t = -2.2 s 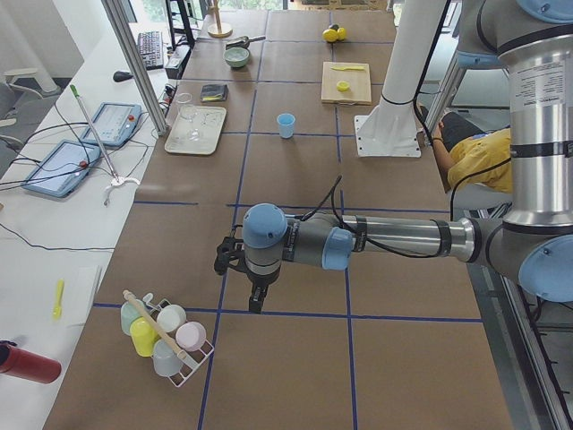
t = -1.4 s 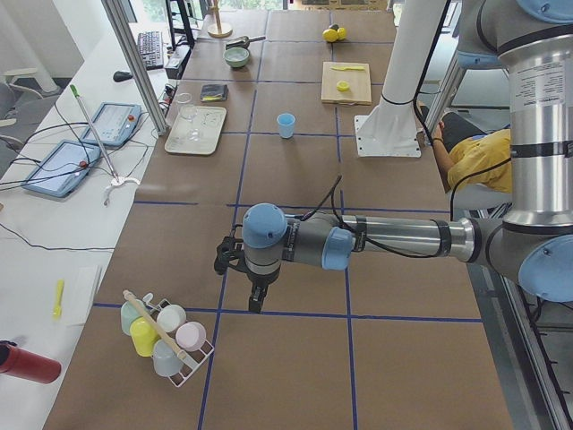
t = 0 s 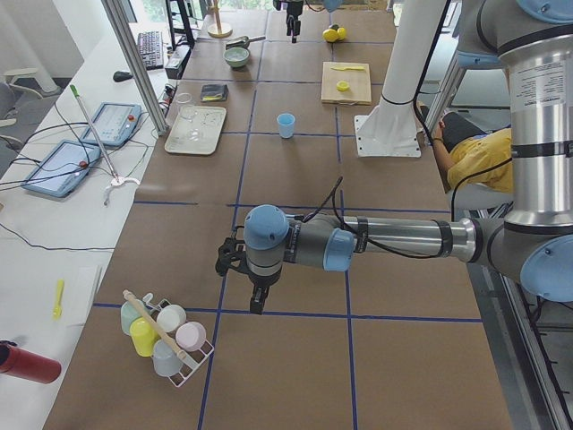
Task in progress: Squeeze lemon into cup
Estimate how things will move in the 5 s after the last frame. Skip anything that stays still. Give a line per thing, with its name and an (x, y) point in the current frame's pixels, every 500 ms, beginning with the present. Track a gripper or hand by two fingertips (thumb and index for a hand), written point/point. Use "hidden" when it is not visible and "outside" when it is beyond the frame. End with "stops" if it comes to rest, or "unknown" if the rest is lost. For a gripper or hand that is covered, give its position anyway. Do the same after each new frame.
yellow lemon slice: (343, 85) (343, 85) (343, 85) (343, 85) (343, 85) (343, 85) (343, 85) (342, 86) (341, 85) (340, 83) (330, 82)
hand on the right: outside outside outside (449, 133)/(444, 129) (466, 94)/(469, 86) outside outside (438, 144)/(432, 146) (438, 143)/(432, 145) stops
robot's right gripper: (295, 46)/(291, 39) (313, 70)/(310, 62) (330, 85)/(328, 76) (341, 90)/(338, 80) (342, 93)/(339, 83) (342, 93)/(339, 83) (342, 93)/(339, 84) (342, 93)/(339, 85) (342, 91)/(340, 85) (338, 88)/(337, 84) (333, 89)/(332, 85)

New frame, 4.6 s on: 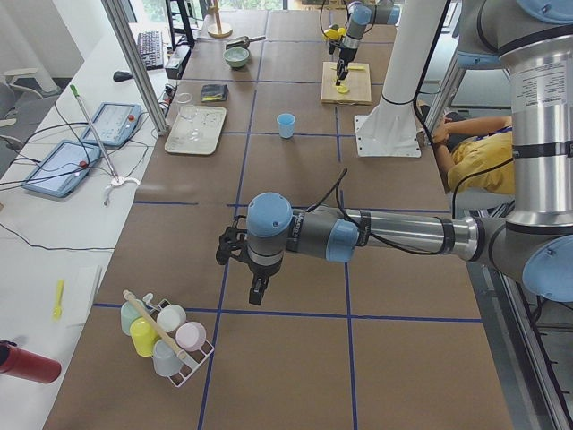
yellow lemon slice: (339, 82) (327, 82) (314, 83) (298, 94) (281, 105) (281, 109) (283, 113) (285, 116) hidden hidden hidden
hand on the right: (437, 141)/(432, 142) (437, 139)/(432, 141) (438, 137)/(433, 139) (442, 131)/(436, 133) (446, 124)/(439, 126) (446, 124)/(439, 127) (446, 125)/(439, 128) (446, 126)/(439, 129) (445, 128)/(438, 131) stops
robot's right gripper: (337, 87)/(336, 84) (330, 89)/(330, 86) (312, 86)/(312, 82) (286, 97)/(286, 92) (277, 108)/(278, 104) (281, 112)/(281, 108) (283, 116)/(284, 107) (284, 116)/(284, 102) (270, 93)/(268, 81) (254, 51)/(248, 40) (260, 22)/(255, 13)

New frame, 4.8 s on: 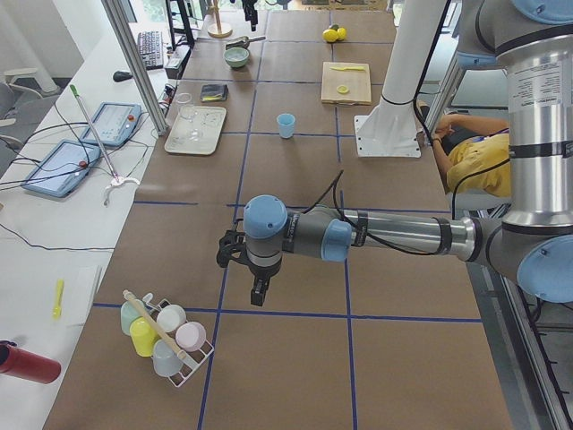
robot's left gripper: (260, 299)/(269, 269) (256, 291)/(267, 262) (239, 261)/(254, 236) (231, 228)/(248, 208) (224, 204)/(240, 186) (215, 199)/(230, 181) (239, 207)/(249, 188) (255, 219)/(261, 201) (261, 222)/(266, 205) stops
robot's right gripper: (255, 33)/(249, 24) (268, 14)/(263, 5) (278, 9)/(274, 1) (282, 10)/(278, 2) stops

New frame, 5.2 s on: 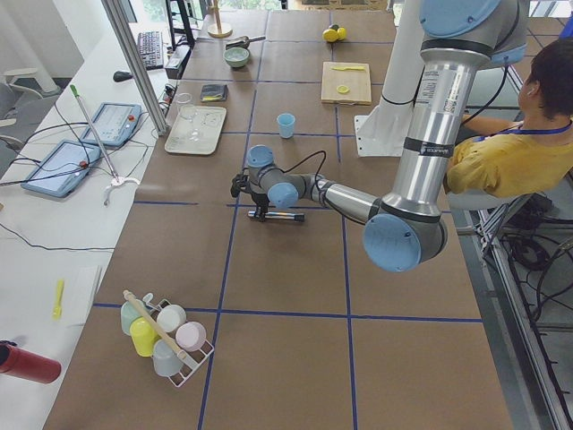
metal muddler with black tip: (276, 216) (269, 206) (263, 185) (256, 147) (249, 108) (259, 101) (269, 97) (277, 93) (276, 90) (275, 87) (270, 88)
hand on the right: outside outside outside outside (445, 131)/(436, 133) (445, 131)/(436, 133) (445, 131)/(436, 133) (445, 131)/(436, 133) (445, 131)/(436, 133) (445, 131)/(436, 133) (464, 131)/(455, 135)
robot's left gripper: (262, 222)/(265, 212) (262, 215)/(264, 210) (242, 186)/(245, 181) (233, 141)/(236, 137) (238, 101)/(243, 97) (249, 83)/(255, 79) (266, 84)/(272, 81) (270, 87)/(276, 85) (279, 100)/(285, 97) (278, 88)/(283, 85) (261, 72)/(267, 70)

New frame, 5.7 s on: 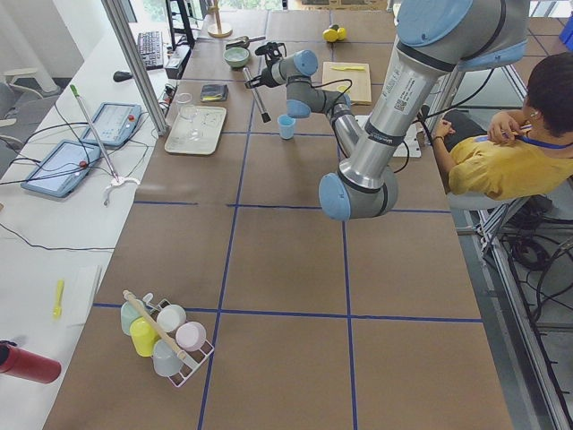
metal muddler with black tip: (256, 95) (260, 130) (263, 166) (267, 201) (268, 215) (267, 219) (267, 222) stops
robot's left gripper: (246, 88)/(252, 87) (240, 126)/(244, 123) (248, 171)/(250, 167) (253, 206)/(254, 201) (254, 220)/(255, 216) (253, 224)/(254, 219) (250, 217)/(255, 203) (248, 194)/(255, 177) (243, 185)/(250, 168) (239, 187)/(246, 169) (238, 198)/(242, 176)

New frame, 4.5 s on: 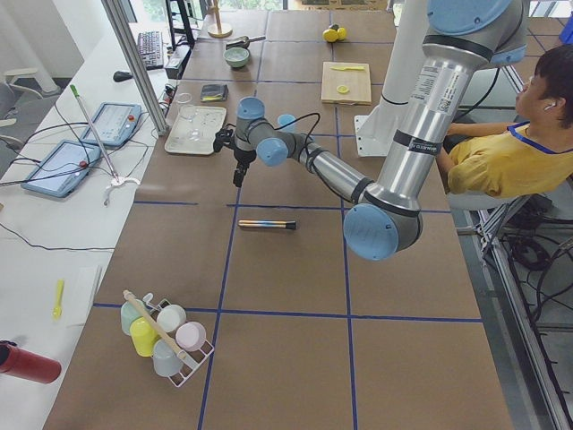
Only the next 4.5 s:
robot's left gripper: (239, 187)/(246, 169) (238, 198)/(242, 176) (236, 211)/(240, 189) (236, 217)/(240, 195) (235, 228)/(240, 206) (224, 271)/(234, 246) (241, 327)/(250, 295) (242, 319)/(251, 287) stops

